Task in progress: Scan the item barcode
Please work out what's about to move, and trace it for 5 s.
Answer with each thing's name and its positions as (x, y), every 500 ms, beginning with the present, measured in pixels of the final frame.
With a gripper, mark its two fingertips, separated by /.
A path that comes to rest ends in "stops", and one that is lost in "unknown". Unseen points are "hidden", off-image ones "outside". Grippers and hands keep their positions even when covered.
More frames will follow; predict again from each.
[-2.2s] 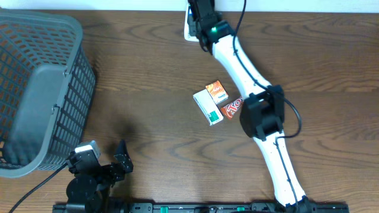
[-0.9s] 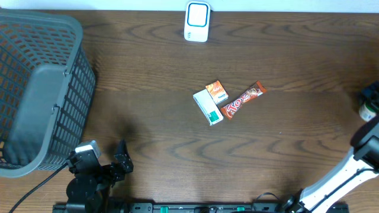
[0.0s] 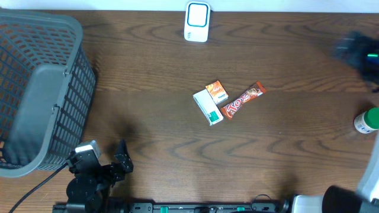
white and green box: (208, 107) (208, 107) (207, 108) (204, 112) (201, 115) (192, 119) (182, 122) (182, 105) (182, 89) (187, 61) (199, 28)
robot's right gripper: (331, 44)/(362, 63) (212, 94)/(240, 90) (197, 112)/(222, 105) (205, 112)/(218, 107) (204, 124)/(212, 121) (188, 123)/(197, 118) (182, 125)/(189, 121) (182, 121)/(187, 119) (182, 102)/(186, 99) (186, 65)/(192, 60) (200, 35)/(210, 29)

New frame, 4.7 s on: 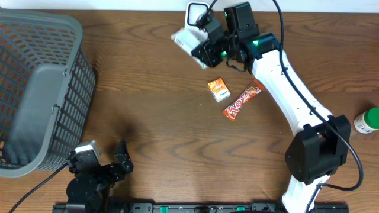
white and green box: (191, 47) (201, 24) hidden (207, 9) (220, 19) (224, 29) (228, 27) (227, 26) (217, 16) (212, 8) (209, 12)
robot's right gripper: (193, 50)/(200, 45) (205, 28)/(215, 22) (215, 9)/(227, 3) (212, 19)/(223, 12) (212, 37)/(237, 32) (210, 43)/(234, 46) (223, 40)/(233, 42) (224, 43)/(232, 43) (226, 27)/(235, 25) (218, 12)/(226, 8) (216, 20)/(222, 15)

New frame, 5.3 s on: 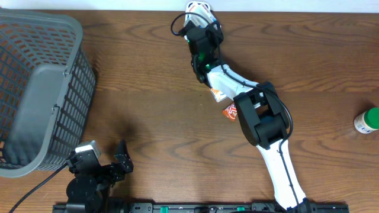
white and green box: (202, 17) (213, 14) (257, 16) (299, 49) (342, 82) (367, 102) stops
robot's right gripper: (212, 28)/(216, 23) (222, 24)/(225, 19) (271, 22)/(275, 17) (324, 51)/(329, 46) (363, 106)/(368, 103) (358, 79)/(373, 81) (296, 28)/(313, 28) (204, 8)/(229, 9) outside outside (223, 50)/(258, 39)

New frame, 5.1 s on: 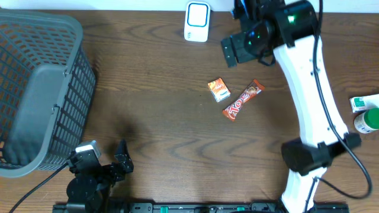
small orange packet: (219, 90) (219, 90) (219, 90) (219, 90) (218, 90) (215, 89) (210, 99) (204, 110) (203, 111) (203, 111) (204, 114)
robot's right gripper: (227, 57)/(260, 48) (208, 79)/(235, 78) (203, 80)/(226, 95) (212, 68)/(229, 87) (207, 78)/(223, 96) (210, 82)/(222, 94) (210, 96)/(225, 105) (199, 101)/(219, 112) (198, 91)/(224, 101) (192, 107)/(216, 119) (198, 108)/(216, 117)

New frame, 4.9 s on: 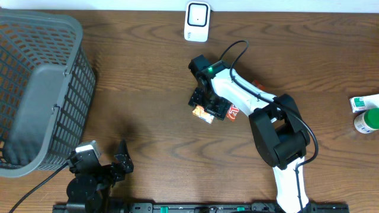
small orange packet: (204, 112) (201, 118) (203, 124) (202, 118) (202, 83) (202, 52) (199, 33) (195, 14) hidden hidden (349, 89)
robot's right gripper: (197, 107)/(217, 117) (197, 111)/(211, 118) (196, 124)/(209, 133) (194, 118)/(205, 125) (192, 76)/(204, 80) (200, 29)/(213, 29) (195, 6)/(209, 5) (191, 9)/(204, 8) (197, 16)/(207, 15) (249, 22)/(263, 22) (345, 74)/(356, 81)

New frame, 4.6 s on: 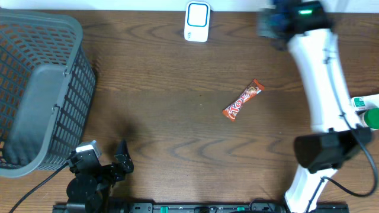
small orange packet: hidden (349, 89) (346, 110) (343, 109) stops
robot's right gripper: (279, 27)/(293, 29) (350, 85)/(361, 92) (347, 76)/(370, 97) (290, 45)/(321, 58) (232, 99)/(262, 94) (213, 103)/(235, 116) (210, 109)/(229, 121) (215, 121)/(239, 133) (225, 111)/(244, 124) (225, 109)/(241, 122) (226, 104)/(240, 117)

